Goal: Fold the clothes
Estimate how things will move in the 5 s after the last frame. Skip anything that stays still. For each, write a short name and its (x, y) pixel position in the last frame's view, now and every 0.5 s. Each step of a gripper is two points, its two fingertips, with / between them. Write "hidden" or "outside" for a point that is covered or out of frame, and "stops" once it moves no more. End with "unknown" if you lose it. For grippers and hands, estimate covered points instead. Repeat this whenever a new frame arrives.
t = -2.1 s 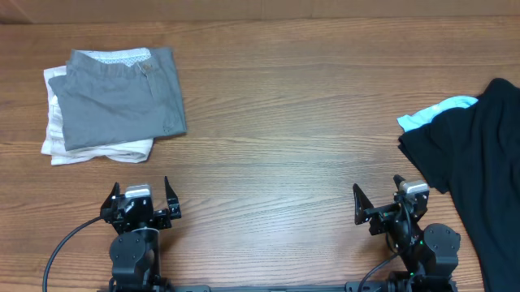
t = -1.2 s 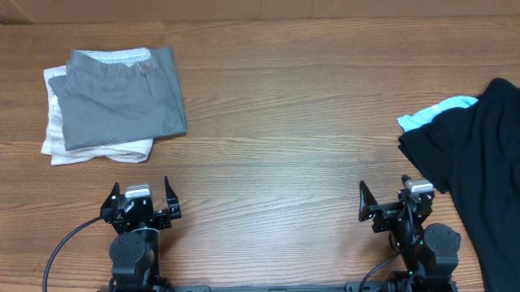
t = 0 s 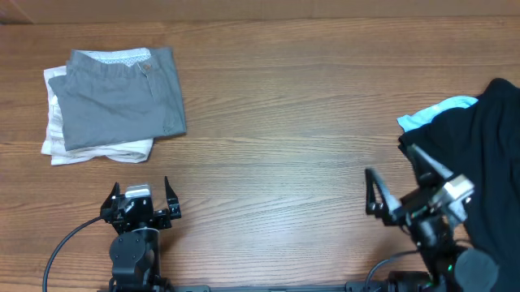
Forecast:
black shirt: (485, 172) (485, 172) (485, 172) (485, 172) (485, 172) (485, 172) (485, 172) (487, 170) (490, 164) (490, 157) (487, 152)
robot's right gripper: (369, 164)/(412, 143) (424, 59)/(473, 68) (484, 71)/outside (504, 86)/outside (496, 92)/outside (482, 103)/(508, 120) (495, 112)/(501, 116) (502, 110)/(503, 111) outside (507, 72)/(511, 75) (491, 61)/(492, 62)

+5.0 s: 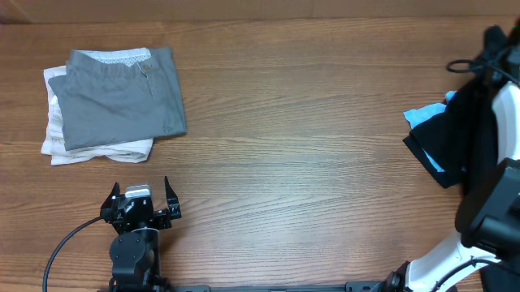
black shirt: (487, 152) (447, 122) (381, 122) (333, 124) (313, 128) (297, 132) stops
robot's left gripper: (118, 186)/(163, 178) (118, 186)/(163, 178) (118, 185)/(163, 178) (118, 185)/(163, 178) (118, 185)/(163, 178) (118, 185)/(163, 178) (118, 185)/(163, 178) (114, 181)/(161, 173) (111, 146)/(169, 152) (136, 75)/(184, 81) (150, 71)/(167, 68)
robot's right gripper: (491, 61)/(492, 62) (424, 27)/(424, 27) (295, 39)/(296, 39) (203, 95)/(205, 95) (215, 70)/(249, 72) (259, 50)/(266, 52) (303, 51)/(339, 61) (332, 64)/(369, 77) (332, 65)/(369, 77) (332, 67)/(369, 80) (332, 69)/(369, 82)

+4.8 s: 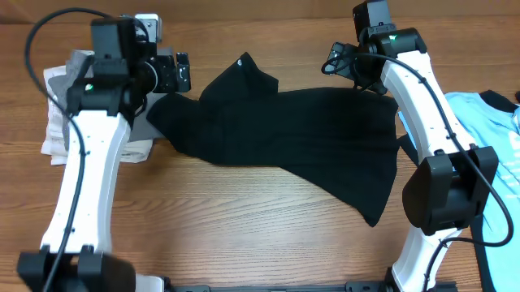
folded grey shorts: (119, 97) (119, 97) (119, 97) (118, 98) (113, 99) (102, 104) (97, 106) (96, 106) (97, 106) (92, 105) (84, 102)
folded white garment: (99, 114) (99, 114) (99, 114) (96, 114) (91, 115) (79, 118) (75, 118) (74, 118) (75, 118) (71, 118) (64, 118)
robot's left gripper: (142, 67)/(184, 65) (157, 91)/(157, 91) (141, 102)/(141, 102) (118, 109)/(118, 109) (101, 116)/(101, 116) (62, 120)/(63, 120) (36, 130)/(37, 130) (14, 122)/(14, 122) (59, 81)/(59, 81) (103, 108)/(103, 108) (88, 104)/(88, 104)

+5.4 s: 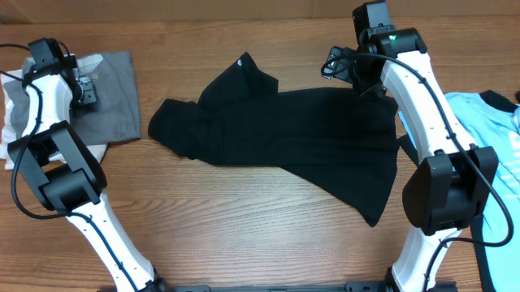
folded grey shorts: (78, 101) (77, 101) (79, 100) (86, 97) (93, 95) (97, 93) (98, 93) (95, 97) (85, 107) (78, 114) (76, 114)
folded white garment: (59, 118) (58, 118) (60, 116) (67, 112) (73, 108) (77, 105) (78, 105) (73, 107) (61, 112) (53, 115) (52, 116)
robot's left gripper: (79, 102)/(79, 102) (80, 100)/(81, 100) (93, 93)/(94, 92) (104, 89)/(104, 89) (115, 84)/(122, 84) (115, 84)/(118, 84) (95, 106)/(95, 106) (86, 123)/(86, 123) (47, 139)/(47, 139) (61, 131)/(62, 131) (86, 115)/(86, 115)

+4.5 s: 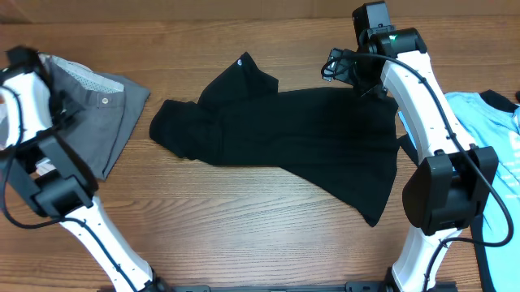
folded grey shorts: (78, 114) (76, 114) (74, 112) (69, 103) (67, 98) stops
robot's left gripper: (64, 129)/(64, 129) (86, 115)/(87, 115) (86, 105)/(87, 105) (79, 96)/(81, 95) (73, 93)/(83, 86) (57, 69)/(87, 45) (70, 54)/(102, 25) (111, 30)/(152, 8) (110, 58)/(164, 39) (172, 110)/(209, 88) (202, 125)/(238, 112)
robot's right gripper: (329, 77)/(366, 89) (329, 77)/(366, 89) (330, 78)/(366, 90) (330, 82)/(367, 94) (331, 83)/(368, 95) (335, 82)/(373, 94) (363, 88)/(402, 105) (378, 97)/(416, 118) (390, 85)/(430, 108) (387, 83)/(427, 107) (387, 81)/(426, 106)

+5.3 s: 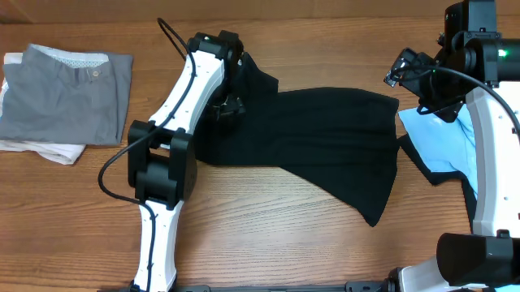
robot's left gripper: (193, 127)/(226, 119) (195, 129)/(210, 125) (180, 115)/(208, 107) (171, 112)/(195, 99) (179, 117)/(196, 108) (184, 111)/(184, 110) (177, 107)/(177, 107) stops
robot's right gripper: (387, 82)/(427, 105) (387, 82)/(427, 105) (387, 81)/(427, 104) (387, 79)/(427, 102) (387, 80)/(427, 103) (398, 92)/(437, 119) (416, 126)/(449, 160) (386, 163)/(412, 197) (367, 195)/(388, 230) (359, 198)/(377, 234) (360, 204)/(370, 225)

